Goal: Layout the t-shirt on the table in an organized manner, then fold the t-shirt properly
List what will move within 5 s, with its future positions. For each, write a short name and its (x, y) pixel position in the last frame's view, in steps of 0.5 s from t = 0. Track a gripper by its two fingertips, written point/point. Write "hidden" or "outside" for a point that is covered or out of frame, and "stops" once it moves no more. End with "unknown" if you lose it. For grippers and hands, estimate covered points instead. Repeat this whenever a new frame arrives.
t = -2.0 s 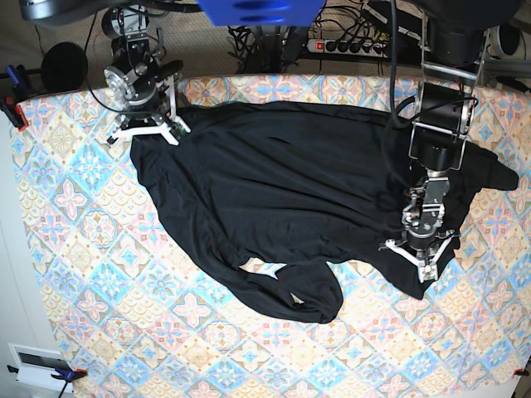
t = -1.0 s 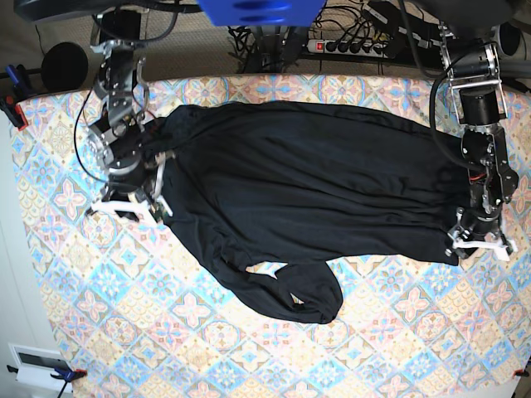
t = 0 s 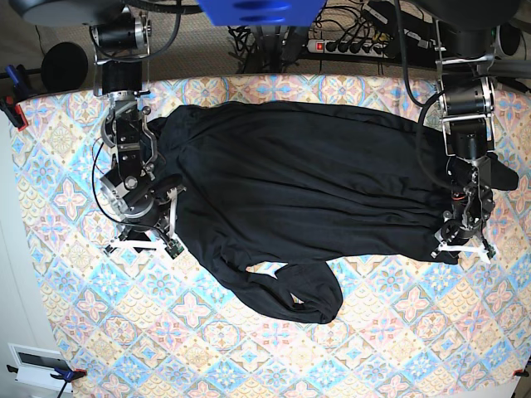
black long-sleeved t-shirt: (309, 191) (309, 190) (308, 189) (308, 190) (310, 196) (312, 201) (313, 201) (312, 192) (311, 183) stops
robot's left gripper: (460, 238)/(447, 250) (447, 247)/(446, 248) (465, 240)/(464, 241) (465, 241)/(464, 242) (469, 272)/(468, 273) (476, 300)/(475, 300) (487, 263)/(486, 264) (499, 216)/(498, 217) (496, 203)/(488, 211) (509, 208)/(501, 219) (487, 200)/(479, 210)
robot's right gripper: (156, 236)/(147, 242) (173, 246)/(164, 252) (188, 245)/(174, 252) (191, 235)/(184, 239) (177, 248)/(177, 248) (158, 283)/(158, 283) (157, 241)/(157, 241) (167, 191)/(166, 191) (166, 159)/(166, 159) (170, 169)/(161, 177) (219, 232)/(210, 240)

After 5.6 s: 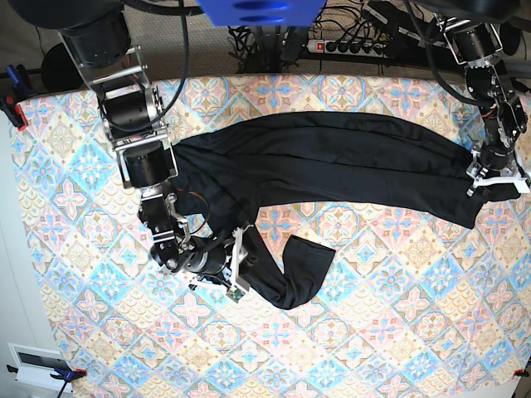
black long-sleeved t-shirt: (310, 179) (310, 179) (310, 179) (312, 177) (316, 176) (320, 174) (323, 173) (323, 173) (324, 172) (326, 169) (324, 166)
robot's left gripper: (485, 185)/(477, 196) (485, 186)/(477, 196) (485, 186)/(477, 196) (481, 188)/(473, 198) (469, 212)/(459, 221) (414, 238)/(400, 244) (356, 240)/(342, 245) (345, 239)/(332, 243) (342, 246)/(342, 246) (465, 246)/(465, 246) (511, 211)/(511, 212)
robot's right gripper: (247, 255)/(239, 262) (238, 260)/(223, 270) (241, 242)/(226, 251) (238, 232)/(238, 233) (279, 183)/(278, 184) (308, 152)/(307, 153) (289, 143)/(283, 154) (292, 154)/(286, 165) (292, 153)/(286, 164) (280, 184)/(273, 194) (279, 181)/(272, 191)

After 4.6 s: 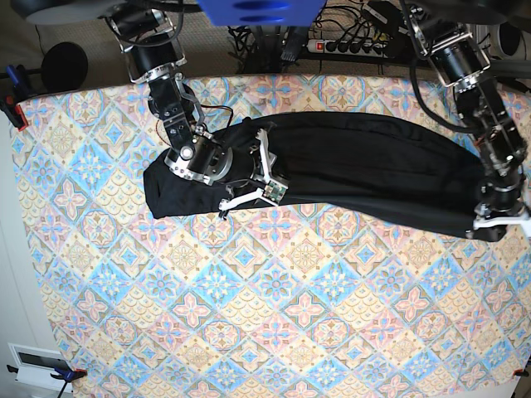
black long-sleeved t-shirt: (327, 168) (324, 166) (324, 166) (324, 166) (324, 166) (322, 165) (317, 164) stops
robot's left gripper: (490, 241)/(489, 242) (507, 203)/(507, 204) (525, 198)/(509, 213) (511, 192)/(492, 203) (499, 179)/(480, 187) (467, 185)/(458, 187) (433, 171)/(427, 171) (473, 178)/(456, 182) (491, 200)/(474, 205) (487, 175)/(463, 181) (454, 175)/(436, 179)
robot's right gripper: (279, 181)/(272, 191) (278, 180)/(272, 190) (279, 180)/(273, 191) (280, 181)/(273, 191) (282, 185)/(275, 195) (277, 188)/(270, 199) (275, 190)/(268, 200) (276, 190)/(269, 200) (278, 195)/(270, 205) stops

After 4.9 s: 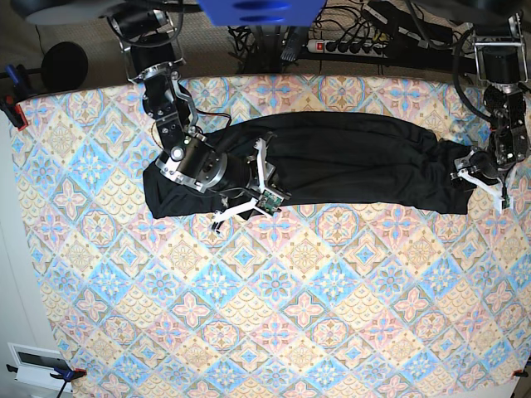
black long-sleeved t-shirt: (317, 164) (317, 164) (319, 165) (313, 166) (307, 168) (305, 168) (310, 167) (314, 166) (317, 166) (320, 165) (322, 165)
robot's left gripper: (462, 173)/(439, 178) (440, 179)/(437, 180) (484, 188)/(481, 190) (499, 212)/(496, 213) (417, 189)/(414, 190) (367, 174)/(364, 174) (373, 178)/(357, 177) (411, 177)/(395, 179) (412, 175)/(397, 177) (439, 181)/(425, 184) (442, 184)/(428, 188)
robot's right gripper: (278, 195)/(271, 206) (278, 195)/(270, 205) (277, 195)/(270, 206) (277, 196)/(269, 207) (256, 198)/(249, 209) (239, 206)/(232, 216) (221, 183)/(213, 192) (181, 170)/(162, 180) (189, 180)/(172, 187) (238, 162)/(223, 171) (236, 161)/(231, 164)

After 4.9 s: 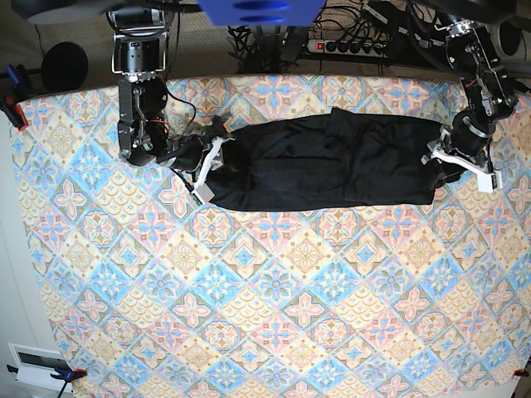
black long-sleeved t-shirt: (324, 163) (310, 168) (267, 172) (297, 169) (313, 165) (318, 165) (318, 164) (319, 163) (321, 163) (324, 163) (326, 163)
robot's left gripper: (442, 184)/(428, 188) (442, 185)/(427, 189) (405, 171)/(390, 174) (399, 163)/(385, 167) (399, 163)/(385, 166) (400, 164)/(386, 168) (395, 178)/(380, 181) (374, 195)/(358, 197) (386, 197)/(370, 199) (413, 206)/(397, 210) (398, 165)/(382, 165)
robot's right gripper: (243, 158)/(235, 162) (207, 175)/(205, 176) (151, 191)/(150, 191) (262, 191)/(261, 192) (336, 160)/(335, 163) (366, 142)/(364, 153) (329, 167)/(324, 179) (280, 182)/(275, 191) (288, 145)/(285, 154) (302, 116)/(301, 125) (268, 166)/(264, 176)

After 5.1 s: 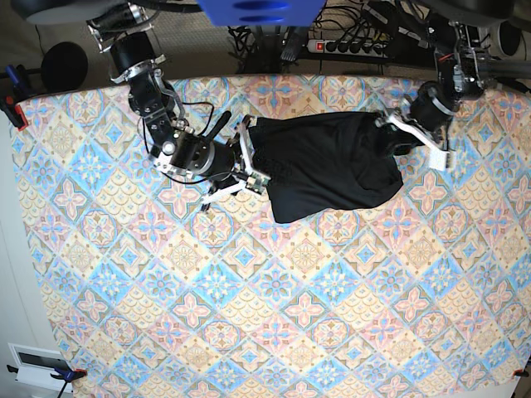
black long-sleeved t-shirt: (326, 163) (326, 163) (328, 163) (328, 163) (329, 165) (324, 179) (292, 200) (294, 202) (294, 203) (286, 205) (257, 208)
robot's left gripper: (390, 155)/(374, 155) (371, 137)/(362, 135) (395, 159)/(386, 159) (347, 123)/(346, 123) (346, 129)/(345, 129) (346, 182)/(345, 182) (317, 229)/(316, 229) (410, 221)/(410, 221) (428, 195)/(428, 195) (433, 189)/(433, 189) (433, 193)/(432, 193)
robot's right gripper: (257, 172)/(254, 178) (261, 167)/(260, 169) (269, 182)/(268, 184) (288, 224)/(288, 224) (293, 208)/(293, 208) (265, 188)/(265, 188) (216, 178)/(216, 178) (265, 182)/(265, 182) (330, 192)/(330, 192) (301, 204)/(301, 204) (250, 206)/(250, 206)

